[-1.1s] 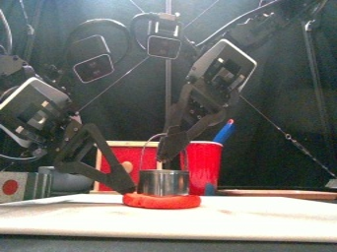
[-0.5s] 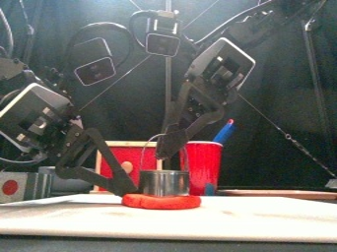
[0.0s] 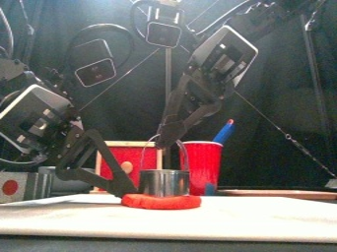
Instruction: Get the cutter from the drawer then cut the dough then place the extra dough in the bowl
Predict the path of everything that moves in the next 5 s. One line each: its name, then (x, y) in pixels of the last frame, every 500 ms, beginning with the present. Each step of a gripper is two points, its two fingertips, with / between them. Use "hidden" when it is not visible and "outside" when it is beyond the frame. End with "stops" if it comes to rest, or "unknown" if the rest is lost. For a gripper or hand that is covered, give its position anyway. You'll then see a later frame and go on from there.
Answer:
round metal cutter with handle: (164, 175) (177, 150) (225, 139) (270, 170) (274, 177) stops
red dough: (162, 201) (164, 200) (168, 196) (170, 192) (166, 198) (165, 199) (165, 200) (164, 200) (164, 167) (165, 111) (111, 108)
robot's left gripper: (123, 179)/(120, 179) (123, 182)/(120, 182) (125, 179)/(122, 179) (142, 142)/(141, 135) (148, 127)/(147, 118) (149, 146)/(149, 138) (140, 177)/(139, 175) (140, 180)/(139, 178) (141, 180)/(140, 178) (161, 89)/(164, 83) (105, 85)/(107, 81)
robot's right gripper: (174, 132)/(169, 138) (173, 104)/(170, 108) (240, 110)/(234, 114) (267, 136)/(257, 139) (270, 116)/(252, 130) (263, 113)/(247, 127) (263, 117)/(247, 131) (262, 120)/(247, 133) (262, 121)/(247, 134) (258, 123)/(244, 136) (245, 117)/(233, 130)

